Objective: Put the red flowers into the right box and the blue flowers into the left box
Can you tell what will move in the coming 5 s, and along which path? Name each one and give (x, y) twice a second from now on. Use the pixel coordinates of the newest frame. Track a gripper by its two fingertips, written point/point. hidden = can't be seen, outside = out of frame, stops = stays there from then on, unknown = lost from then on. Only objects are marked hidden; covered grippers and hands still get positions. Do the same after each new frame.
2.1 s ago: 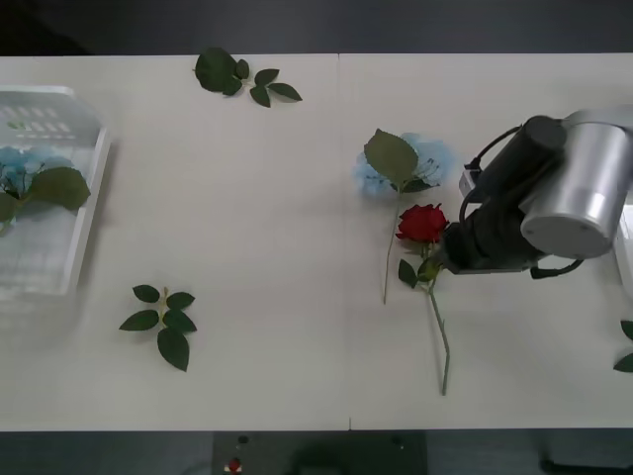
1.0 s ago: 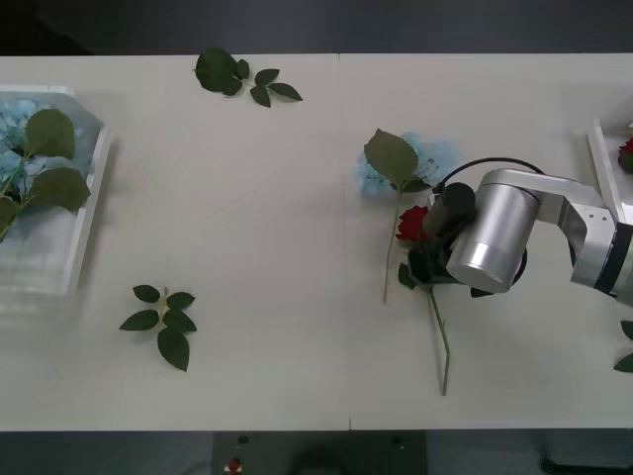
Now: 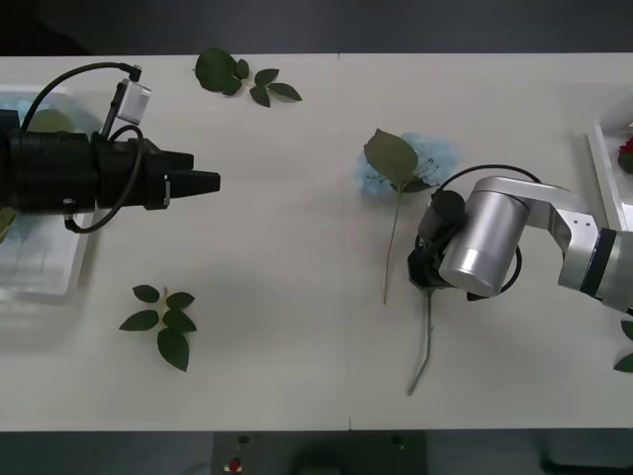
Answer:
red rose: (431, 282) hidden hidden hidden hidden hidden hidden (611, 216) stops
robot's left gripper: (216, 180)/(194, 162) (250, 189)/(228, 159) stops
robot's right gripper: (435, 275)/(436, 274) (494, 212)/(495, 212) outside outside outside outside (542, 151)/(595, 141) (424, 164)/(477, 161) (395, 192)/(448, 185) (392, 221)/(443, 215) (390, 221)/(421, 217)

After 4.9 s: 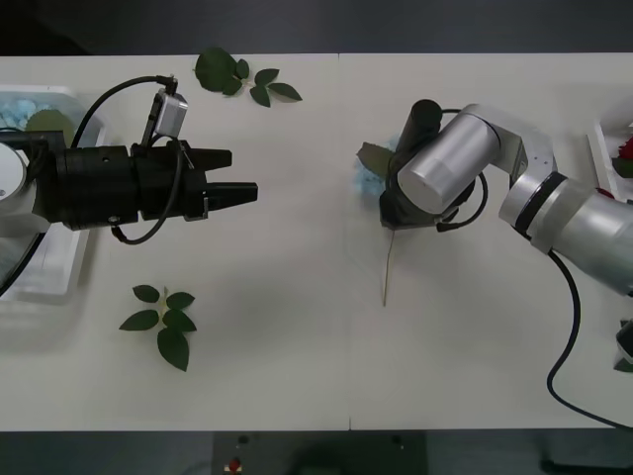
blue hydrangea: (403, 188) (404, 193) (420, 94) (395, 38) (353, 30) (311, 22) (311, 21) (311, 22) (259, 20) (116, 16) hidden
robot's left gripper: (254, 188)/(232, 159) (254, 189)/(232, 159) (254, 190)/(232, 160) (285, 186)/(262, 161) (324, 183)/(296, 160) (334, 182)/(302, 157) (336, 158)/(323, 149) (329, 154)/(329, 154) (302, 147)/(302, 147) (161, 126)/(160, 126) (10, 140)/(10, 140)
robot's right gripper: (386, 221)/(426, 217) (403, 220)/(403, 220) (413, 135)/(413, 135) (384, 75)/(384, 75) (318, 71)/(318, 71) (295, 66)/(295, 66) (295, 65)/(295, 65) (294, 63)/(296, 62) (309, 67)/(330, 60) (363, 123)/(375, 93) (418, 173)/(420, 134)

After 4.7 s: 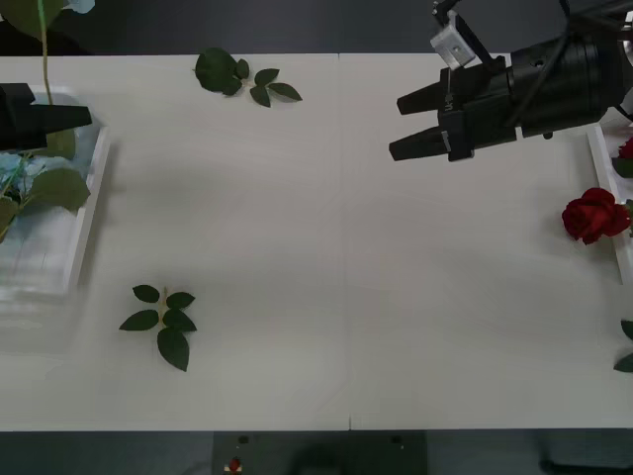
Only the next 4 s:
blue hydrangea: (43, 14) hidden hidden (9, 134) stops
robot's left gripper: (85, 114)/(85, 115) outside outside outside (1, 215)/outside (161, 198)/(148, 184) (266, 189)/(242, 170) (279, 198)/(253, 175) (278, 195)/(251, 175)
robot's right gripper: (391, 148)/(398, 109) (427, 184)/(429, 145) (450, 189)/(452, 150) stops

